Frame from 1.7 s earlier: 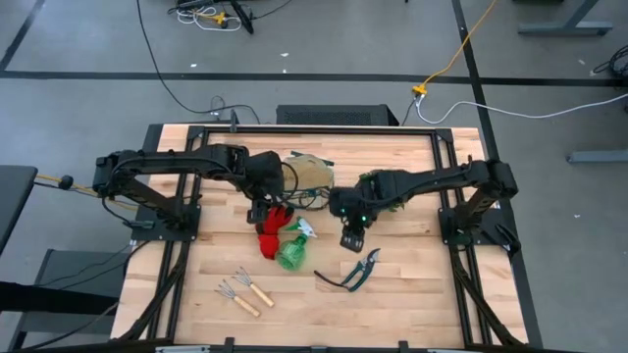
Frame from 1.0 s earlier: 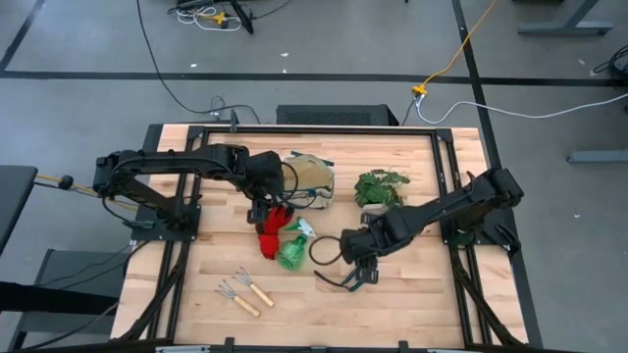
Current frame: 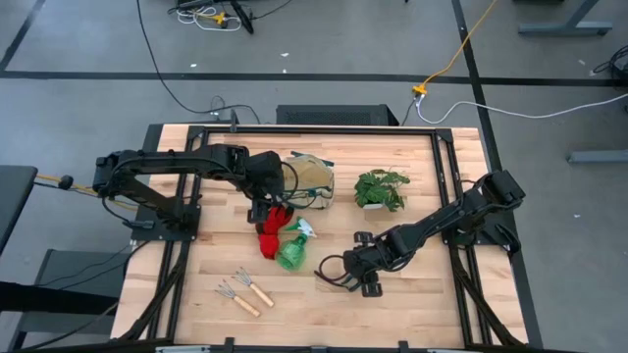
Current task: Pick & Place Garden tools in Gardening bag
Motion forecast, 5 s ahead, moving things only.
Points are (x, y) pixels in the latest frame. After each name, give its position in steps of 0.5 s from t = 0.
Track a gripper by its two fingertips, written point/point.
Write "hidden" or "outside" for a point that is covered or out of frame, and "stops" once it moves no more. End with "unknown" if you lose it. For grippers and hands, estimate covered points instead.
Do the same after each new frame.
green-handled pruning shears: (361, 271) (361, 271) (361, 271) (361, 271) (361, 271) (361, 271) (361, 271) (359, 271) (355, 267) (350, 250) (341, 222)
robot's right gripper: (355, 278)/(353, 266) (353, 279)/(351, 268) (352, 280)/(349, 269) (352, 281)/(349, 269) (352, 280)/(349, 269) (352, 280)/(349, 269) (351, 281)/(349, 269) (349, 278)/(348, 272) (348, 274)/(347, 273) (339, 254)/(338, 252) (332, 222)/(332, 221)

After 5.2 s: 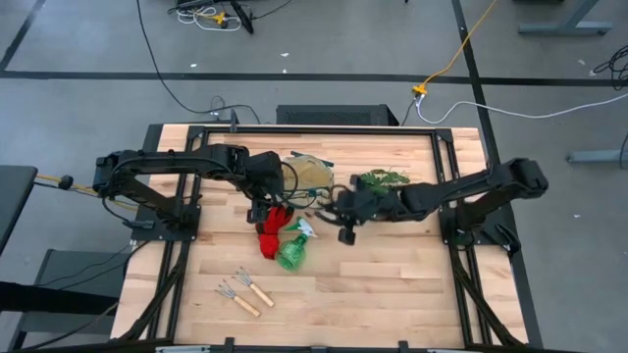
green-handled pruning shears: (336, 209) (323, 183) (317, 177) (310, 170) (306, 170) (306, 166) (304, 169) (302, 175) (300, 177) hidden hidden
robot's right gripper: (326, 209)/(327, 207) (318, 175)/(319, 174) (315, 157)/(316, 156) (307, 157)/(307, 156) (302, 163)/(303, 162) (301, 157)/(302, 156) (302, 160)/(303, 159) (299, 172)/(299, 170) (300, 174)/(301, 171) stops

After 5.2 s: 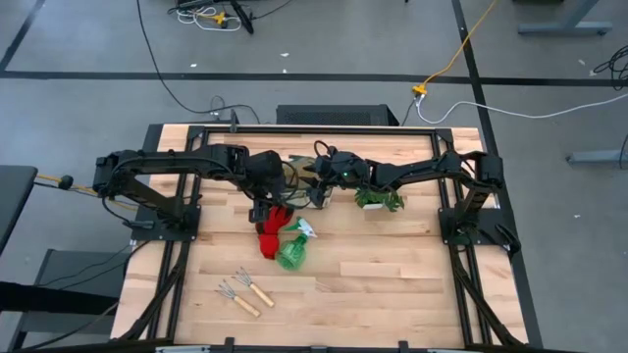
robot's left gripper: (277, 194)/(277, 205) (275, 195)/(275, 206) (266, 204)/(265, 215) (259, 234)/(256, 246) (254, 258)/(251, 271) (257, 275)/(253, 287) (260, 288)/(256, 300) (261, 290)/(257, 302) (263, 290)/(258, 301) (263, 292)/(261, 297) (264, 289)/(262, 294)
robot's right gripper: (300, 178)/(303, 169) (293, 190)/(295, 180) (294, 208)/(295, 198) (297, 213)/(298, 203) stops

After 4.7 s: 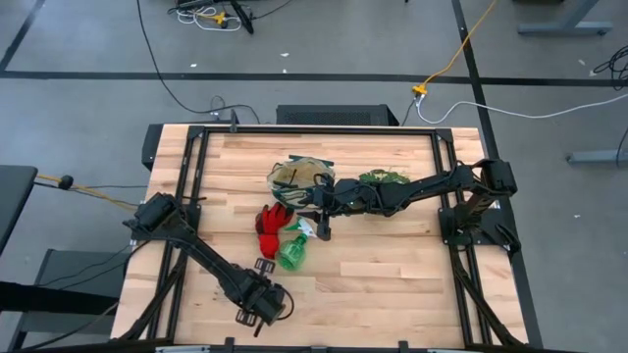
wooden-handled hand rake: hidden hidden hidden hidden (251, 209) (265, 182) (281, 167) (297, 162) hidden hidden hidden
robot's left gripper: (264, 291)/(262, 296) (261, 285)/(260, 289) (258, 274)/(257, 279) (254, 245)/(254, 250) (262, 202)/(263, 207) (282, 175)/(283, 180) (296, 158)/(297, 163) (311, 159)/(312, 163) (314, 161)/(315, 165) (303, 164)/(304, 168) (301, 165)/(302, 169)
robot's right gripper: (297, 214)/(298, 203) (297, 214)/(298, 204) (298, 214)/(299, 204) (299, 215)/(300, 205) (301, 216)/(302, 206) (313, 214)/(315, 203) (324, 208)/(325, 197) stops

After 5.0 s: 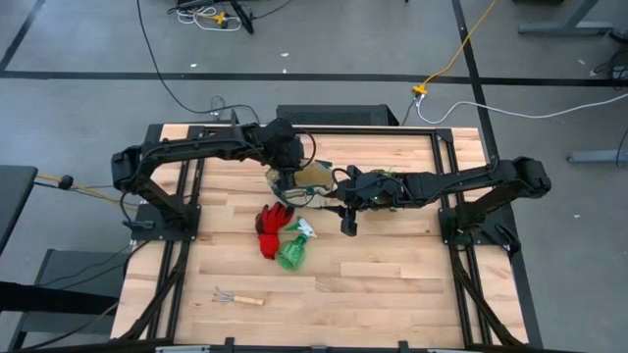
robot's left gripper: (301, 165)/(302, 169) (302, 167)/(302, 171) (301, 166)/(302, 172) (302, 167)/(303, 173) (292, 176)/(292, 183) (289, 192)/(289, 200) (290, 192)/(289, 199) (290, 192)/(289, 199) (292, 195)/(293, 201) (296, 216)/(299, 221) (299, 230)/(303, 235)
robot's right gripper: (324, 208)/(325, 197) (324, 208)/(325, 197) (324, 208)/(325, 197) (324, 208)/(325, 197) (325, 219)/(325, 208) (319, 237)/(319, 226) (316, 241)/(315, 231) (318, 241)/(318, 231) (320, 237)/(321, 227) (335, 225)/(337, 215) (341, 216)/(344, 207)

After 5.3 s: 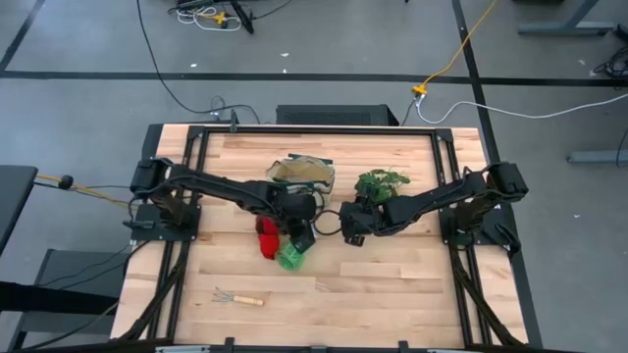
robot's left gripper: (302, 235)/(305, 240) (304, 237)/(308, 242) (305, 236)/(309, 241) (303, 239)/(307, 244) (302, 240)/(306, 245) (293, 228)/(297, 233) (292, 231)/(299, 238) (292, 235)/(300, 243) (292, 237)/(300, 245) (291, 243)/(298, 250) (292, 243)/(297, 249)
robot's right gripper: (347, 214)/(350, 205) (358, 207)/(361, 198) (364, 203)/(368, 194) stops

